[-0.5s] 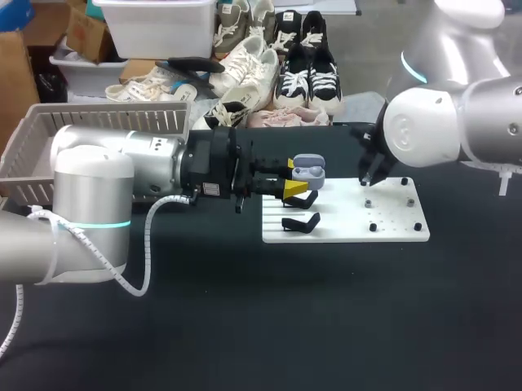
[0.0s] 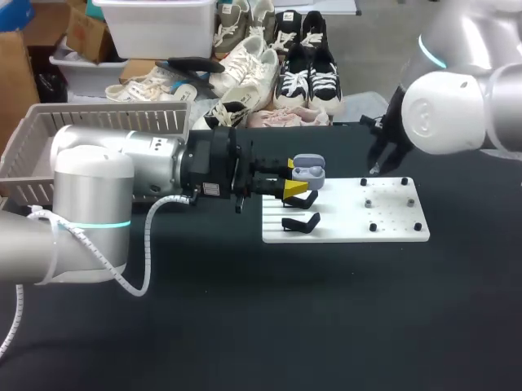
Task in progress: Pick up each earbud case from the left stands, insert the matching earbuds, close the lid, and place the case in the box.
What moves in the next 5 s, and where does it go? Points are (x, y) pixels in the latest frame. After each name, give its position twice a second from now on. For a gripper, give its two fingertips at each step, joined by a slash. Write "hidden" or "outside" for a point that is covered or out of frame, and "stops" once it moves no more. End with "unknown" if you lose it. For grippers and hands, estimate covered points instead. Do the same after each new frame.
lavender earbud: (375, 169) (374, 151) (373, 133) (339, 141) (334, 143) (315, 149) (296, 155) (299, 154) (303, 160) (305, 163) (306, 165)
robot's right gripper: (373, 169)/(380, 172) (384, 153)/(392, 154) (371, 134)/(380, 133) (339, 141)/(348, 140) (332, 144)/(341, 142) (290, 159)/(299, 157) (293, 158)/(302, 156) (297, 157)/(306, 155) (298, 161)/(307, 159) (301, 165)/(309, 163) (301, 167)/(309, 166)

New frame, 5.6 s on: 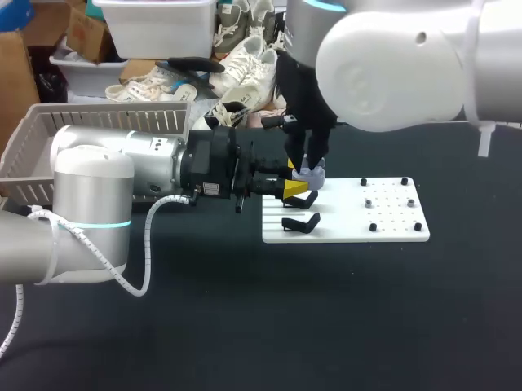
lavender earbud case: (308, 173) (308, 173) (308, 173) (308, 173) (308, 173) (308, 173) (308, 175) (308, 177) (307, 174) (294, 156) (259, 132)
robot's left gripper: (307, 173)/(306, 185) (307, 173)/(306, 185) (306, 172)/(305, 184) (307, 173)/(306, 185) (307, 173)/(306, 185) (307, 173)/(306, 185) (307, 173)/(306, 185) (307, 173)/(306, 185) (307, 173)/(306, 185) (294, 154)/(294, 165) (256, 125)/(259, 136)
robot's right gripper: (300, 168)/(308, 166) (299, 169)/(308, 167) (297, 171)/(306, 169) (280, 163)/(309, 156) (301, 140)/(357, 134) (314, 146)/(369, 141) (308, 159)/(362, 153) (310, 138)/(367, 133) (343, 148)/(396, 134) (378, 141)/(429, 130) (379, 142)/(430, 131)

